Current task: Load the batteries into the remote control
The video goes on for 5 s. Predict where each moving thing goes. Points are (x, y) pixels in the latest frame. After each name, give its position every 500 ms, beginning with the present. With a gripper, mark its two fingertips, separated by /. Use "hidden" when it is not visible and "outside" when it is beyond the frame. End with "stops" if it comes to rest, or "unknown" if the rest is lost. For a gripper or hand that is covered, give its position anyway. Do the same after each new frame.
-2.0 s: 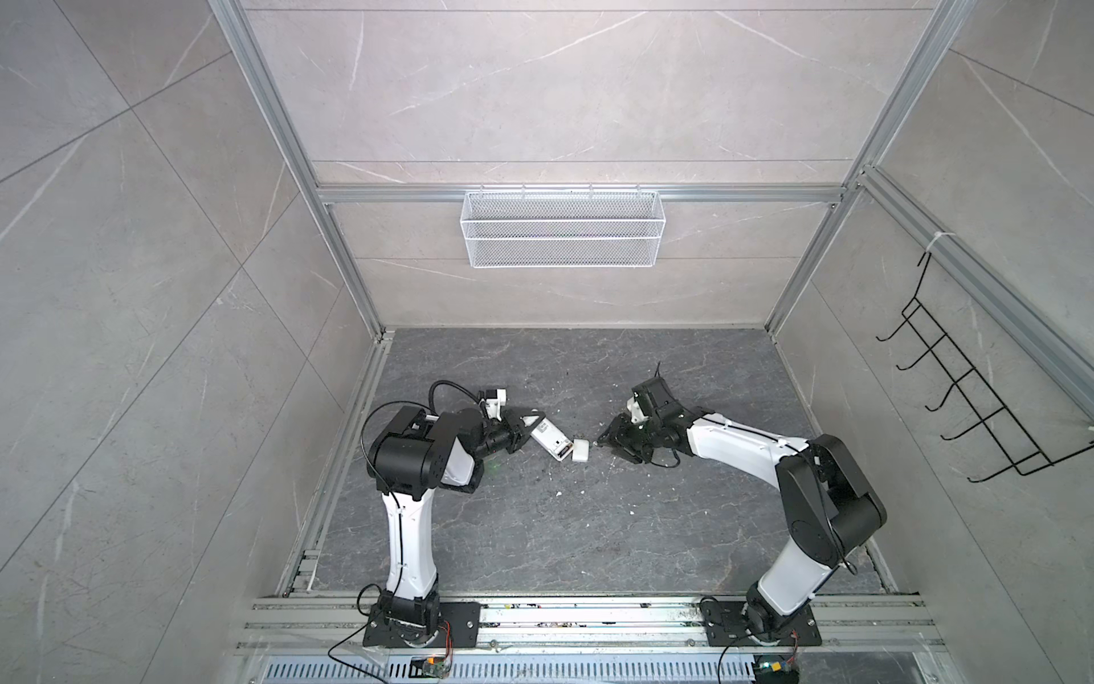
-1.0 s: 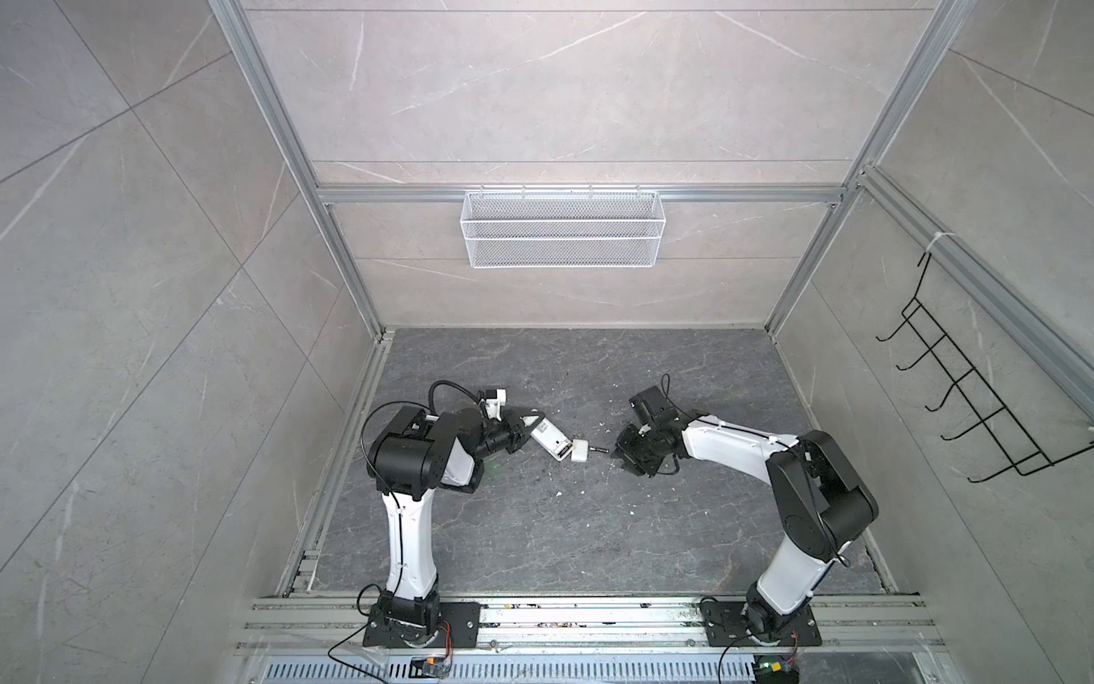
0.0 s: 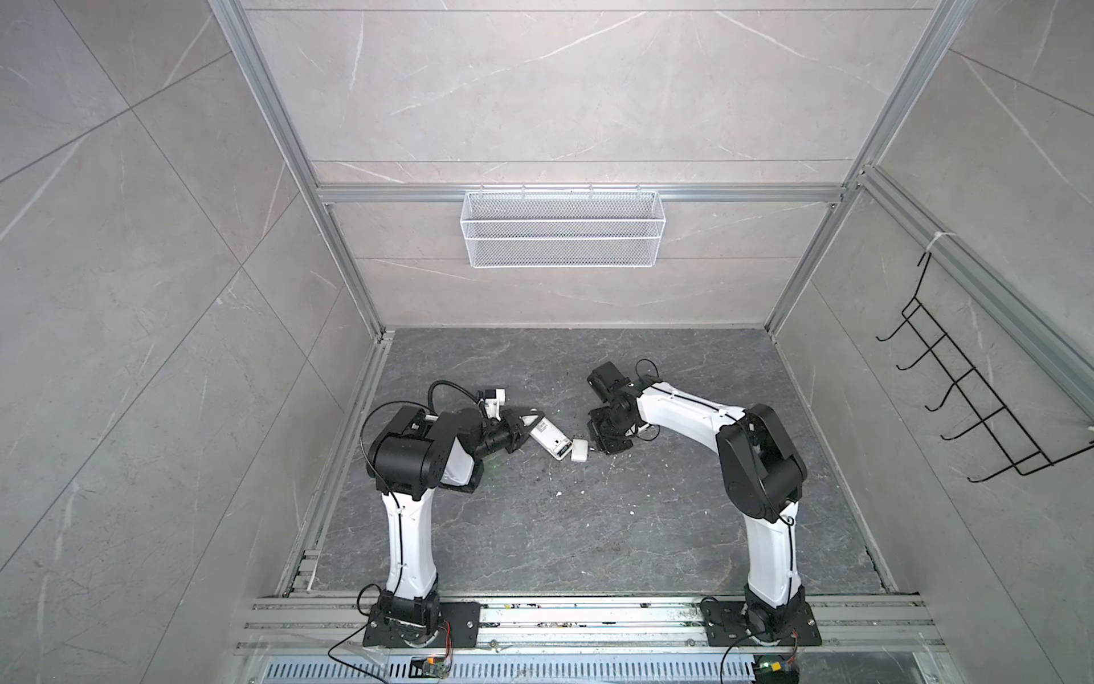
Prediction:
small dark battery: (598, 450) (598, 450) (598, 450) (597, 446) (581, 444) (567, 446) stops
robot's right gripper: (593, 441)/(598, 451) (592, 445)/(597, 455) (595, 450)/(596, 452) (596, 444)/(598, 446) (576, 443)/(578, 445) (559, 441)/(560, 444) (556, 449)/(557, 451) (559, 453)/(560, 455) stops

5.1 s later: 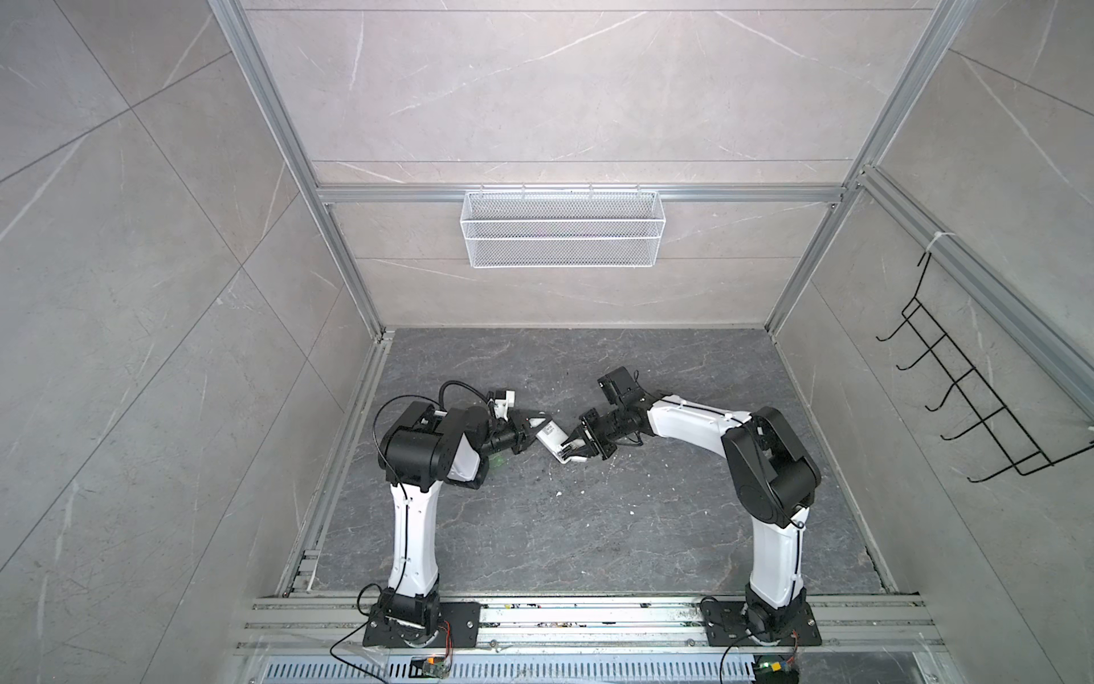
robot's right gripper: (561, 445)/(567, 455) (572, 409)/(586, 417) (562, 439)/(586, 437) (556, 450)/(579, 445) (553, 456)/(576, 451) (552, 449)/(575, 445) (553, 439)/(576, 437) (554, 436)/(576, 435) stops

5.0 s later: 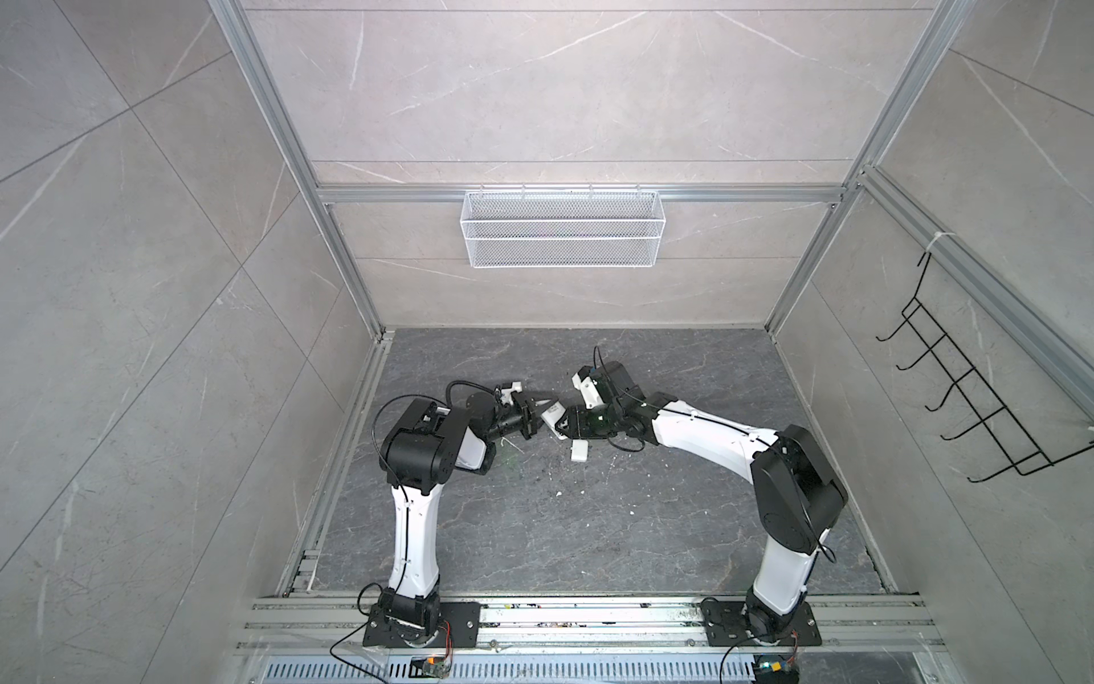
robot's left gripper: (560, 406)/(560, 400) (562, 402)/(561, 397) (563, 394)/(562, 389) (555, 388)/(554, 382) stops
robot's right gripper: (556, 428)/(572, 428) (551, 423)/(573, 424) (558, 403)/(578, 412) (575, 394)/(589, 412) (570, 394)/(580, 413) (565, 397)/(571, 411) stops

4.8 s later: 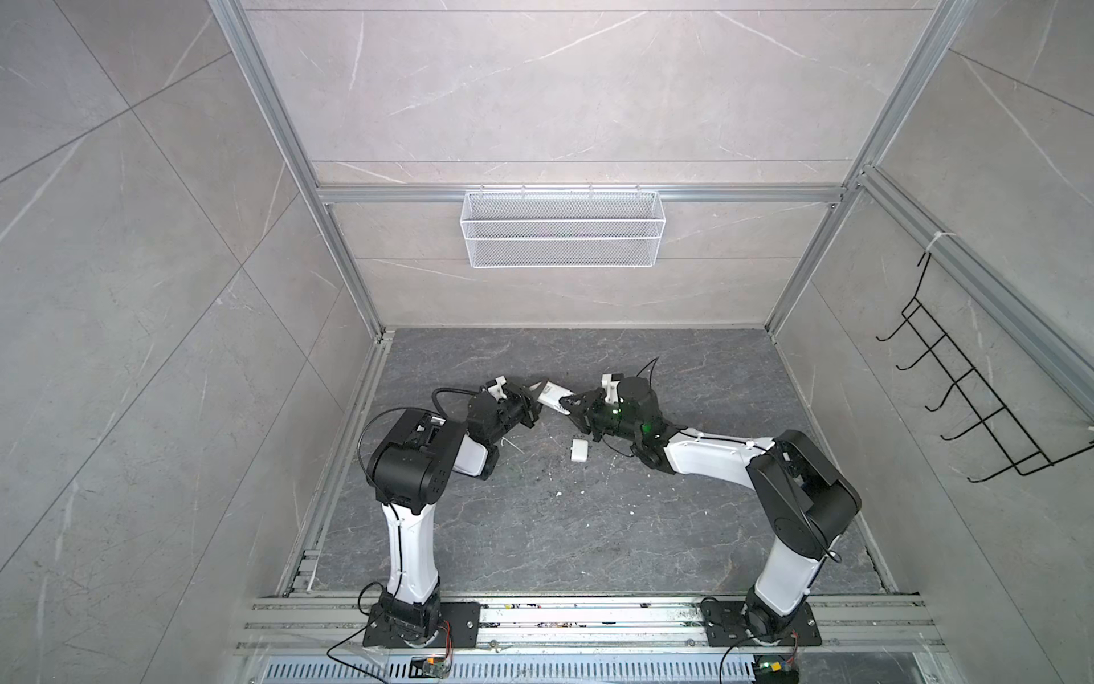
white remote control: (556, 398) (554, 397) (552, 400) (538, 420) (522, 444) stops
white battery cover: (579, 450) (579, 450) (579, 450) (579, 450) (579, 450) (579, 452) (576, 464) (571, 480) hidden hidden hidden
small dark battery: (568, 407) (566, 405) (564, 407) (550, 429) (534, 456) stops
robot's left gripper: (550, 386)/(549, 380) (550, 384)/(548, 378) (550, 384)/(548, 379) (528, 404)/(528, 399) (517, 428)/(518, 424) stops
robot's right gripper: (560, 401)/(562, 407) (563, 395)/(567, 406) (562, 398)/(566, 405) (583, 393)/(601, 400) (572, 417)/(589, 423) (563, 422)/(578, 428) (565, 441)/(580, 447) (566, 470)/(586, 468) (567, 485)/(590, 469) stops

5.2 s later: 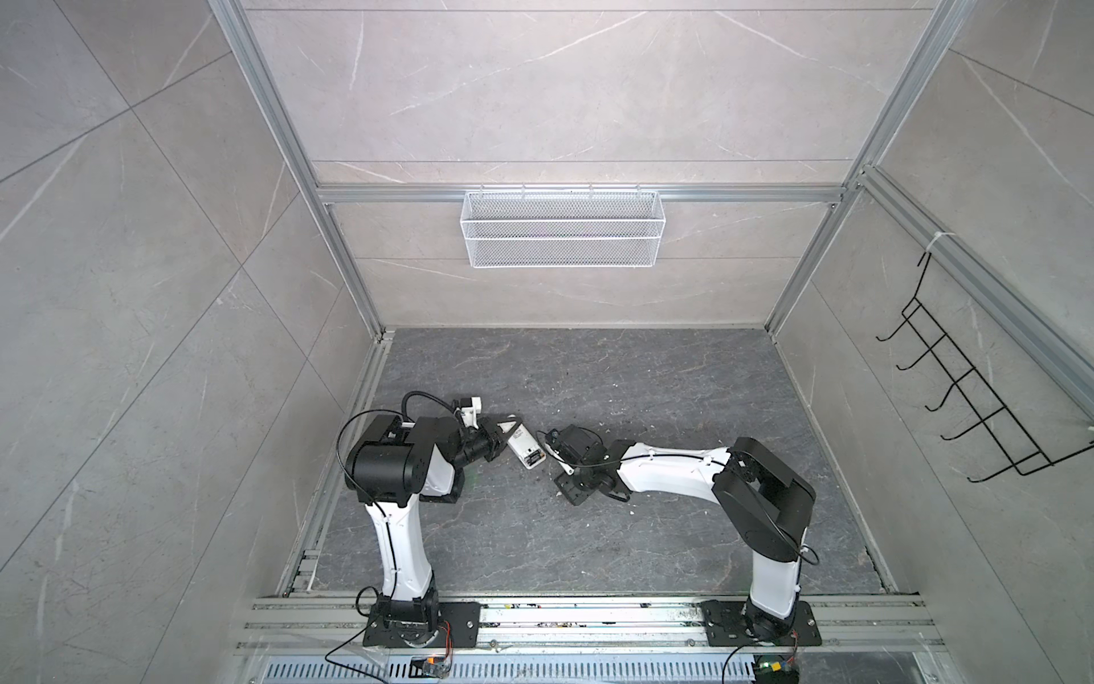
white remote control: (523, 445) (562, 443) (576, 450) stops
small dark battery: (533, 457) (571, 458) (581, 469) (588, 472) (588, 471) hidden hidden hidden hidden hidden hidden
robot's left gripper: (521, 426)/(522, 422) (564, 422)/(566, 420) (582, 432)/(584, 431) stops
robot's right gripper: (564, 489)/(581, 473) (601, 494)/(621, 482) (614, 491)/(636, 486) (599, 485)/(620, 482) (592, 478)/(613, 473) (584, 473)/(606, 466) (581, 476)/(603, 469) (578, 475)/(602, 467) (579, 476)/(605, 466) (578, 455)/(605, 448) (598, 467)/(621, 478)

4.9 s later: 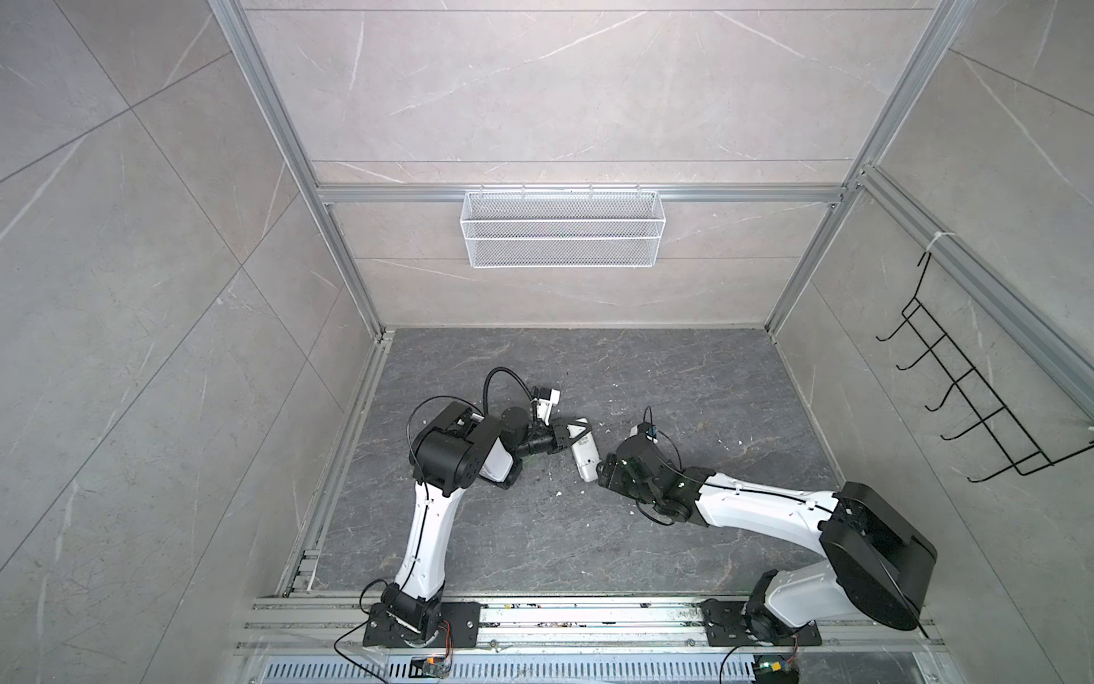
robot's right gripper: (598, 468)/(622, 477) (597, 470)/(613, 481) (595, 470)/(608, 481) (590, 467)/(598, 474) (586, 460)/(594, 469) (583, 458)/(590, 466) (585, 461)/(592, 468) (583, 452)/(591, 458) (577, 449)/(586, 456) (580, 436)/(590, 441) (588, 448)/(602, 457)

